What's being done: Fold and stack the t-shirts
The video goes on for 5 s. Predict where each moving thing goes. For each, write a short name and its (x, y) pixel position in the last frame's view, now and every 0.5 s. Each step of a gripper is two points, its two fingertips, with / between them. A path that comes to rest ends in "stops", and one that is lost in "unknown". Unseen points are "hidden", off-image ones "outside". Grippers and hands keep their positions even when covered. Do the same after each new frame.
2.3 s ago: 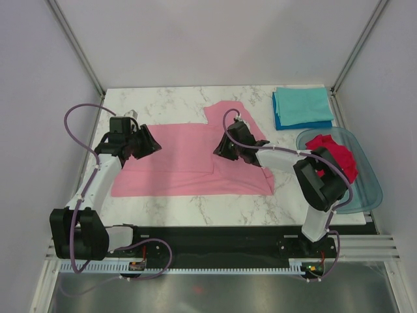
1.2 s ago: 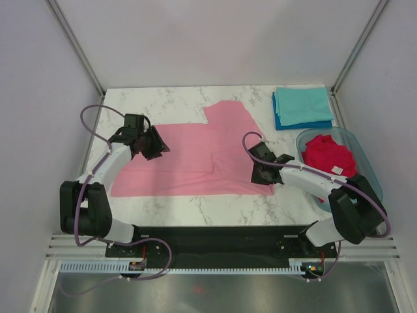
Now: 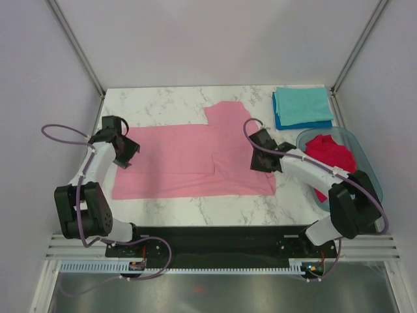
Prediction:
pink t-shirt: (199, 158) (199, 158) (199, 158) (199, 158) (199, 158) (199, 158) (198, 159) (196, 161) (194, 164) (194, 169) (194, 170)
robot's left gripper: (130, 163)/(137, 152) (117, 134)/(122, 124) (120, 131)/(125, 122) (122, 130)/(127, 123) (122, 130)/(126, 125) (126, 128)/(126, 128) (123, 124)/(123, 124) (124, 136)/(124, 136) (120, 143)/(120, 143) (116, 148)/(116, 148) (118, 157)/(118, 157)
robot's right gripper: (254, 168)/(261, 169) (249, 98)/(259, 100) (239, 101)/(250, 104) (234, 99)/(244, 102) (236, 101)/(242, 103) (240, 102)/(240, 102) (243, 91)/(243, 91) (250, 110)/(250, 110) (258, 125)/(258, 125) (261, 141)/(261, 141) (261, 152)/(261, 152)

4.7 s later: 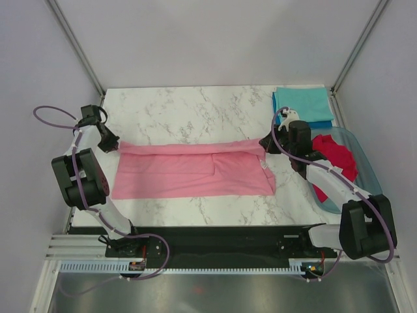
robot's left gripper: (116, 148)/(116, 148) (119, 161)/(119, 161) (117, 162)/(117, 162) (111, 160)/(115, 155) (119, 168)/(123, 162) (122, 167)/(124, 161) (123, 163)/(123, 163) (120, 159)/(120, 159) (118, 159)/(118, 159) (114, 162)/(117, 158) (128, 155)/(131, 152)
robot's right gripper: (260, 142)/(260, 142) (259, 157)/(259, 157) (260, 162)/(260, 162) (258, 164)/(258, 164) (257, 164)/(257, 164) (256, 165)/(256, 165) (257, 166)/(257, 166) (259, 165)/(259, 165) (261, 174)/(261, 174) (260, 178)/(264, 178) (250, 161)/(254, 162)

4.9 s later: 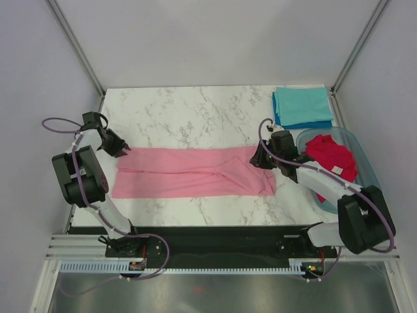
pink t-shirt: (194, 172) (193, 171) (193, 163) (193, 162) (193, 160) (194, 157) (194, 153) stops
robot's left gripper: (127, 153)/(130, 149) (125, 155)/(128, 152) (123, 146)/(126, 143) (125, 159)/(128, 156) (124, 159)/(127, 156) (123, 158)/(126, 155) (122, 157)/(125, 154) (121, 156)/(125, 152) (137, 148)/(141, 144) (143, 156)/(147, 153) (168, 139)/(172, 137)
robot's right gripper: (251, 162)/(255, 162) (252, 155)/(256, 155) (251, 141)/(255, 142) (259, 136)/(267, 138) (260, 139)/(263, 140) (260, 128)/(260, 128) (257, 119)/(257, 119) (257, 116)/(262, 118) (255, 132)/(257, 132) (260, 158)/(261, 159) (262, 154)/(264, 154)

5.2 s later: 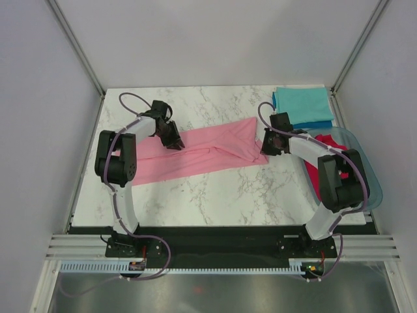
robot's left gripper: (180, 148)/(184, 146) (180, 155)/(184, 154) (170, 146)/(176, 144) (191, 135)/(196, 133) (231, 141)/(236, 142) (231, 144)/(236, 145) (237, 145)/(237, 145) (235, 149)/(235, 149) stops
robot's right gripper: (262, 153)/(262, 153) (267, 173)/(267, 173) (257, 157)/(263, 158) (250, 154)/(256, 155) (253, 155)/(262, 157) (255, 163)/(264, 165) (256, 165)/(265, 167) (258, 167)/(266, 171) (259, 169)/(266, 175) (262, 169)/(262, 170) (261, 168)/(264, 170)

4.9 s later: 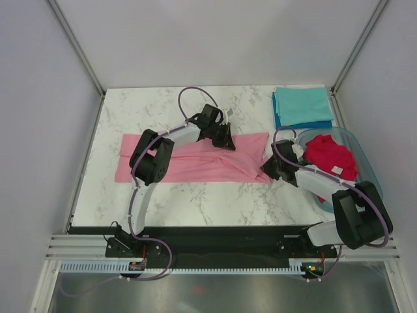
robot's left gripper: (235, 150)/(235, 150) (235, 150)/(235, 150) (235, 150)/(235, 150) (235, 147)/(235, 147) (232, 148)/(232, 148) (230, 145)/(230, 145) (228, 143)/(228, 143) (228, 141)/(228, 141) (221, 135)/(225, 135) (225, 144)/(228, 143) (222, 149)/(224, 149)
robot's right gripper: (261, 168)/(263, 170) (259, 170)/(264, 175) (263, 169)/(263, 169) (265, 164)/(265, 164) (266, 161)/(266, 161) (266, 162)/(266, 162) (266, 160)/(266, 160) (266, 162)/(266, 162) (267, 161)/(271, 163) (257, 159)/(259, 159) (257, 167)/(258, 167)

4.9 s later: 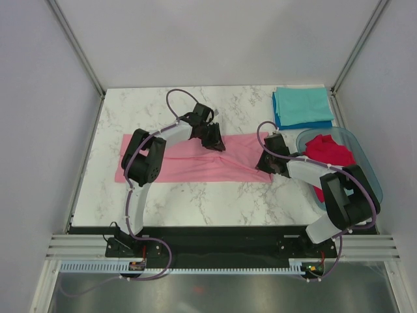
pink t-shirt: (194, 158) (194, 158) (192, 154) (191, 149) (190, 144) (190, 142) (190, 142) (190, 141) (194, 140) stops
robot's left gripper: (222, 150)/(224, 149) (203, 135)/(205, 134) (171, 144)/(172, 142) (155, 121)/(157, 119) (179, 161)/(181, 159) (174, 168)/(176, 167) (175, 176)/(177, 175) (175, 155)/(177, 153) (160, 147)/(163, 145) (164, 180)/(164, 180) (169, 193)/(169, 193)
robot's right gripper: (257, 167)/(258, 167) (258, 163)/(261, 164) (263, 173)/(266, 175) (263, 146)/(265, 147) (251, 120)/(255, 121) (251, 127)/(258, 132) (247, 128)/(252, 134) (247, 129)/(247, 129) (253, 119)/(257, 122) (246, 124)/(251, 128) (251, 119)/(259, 125)

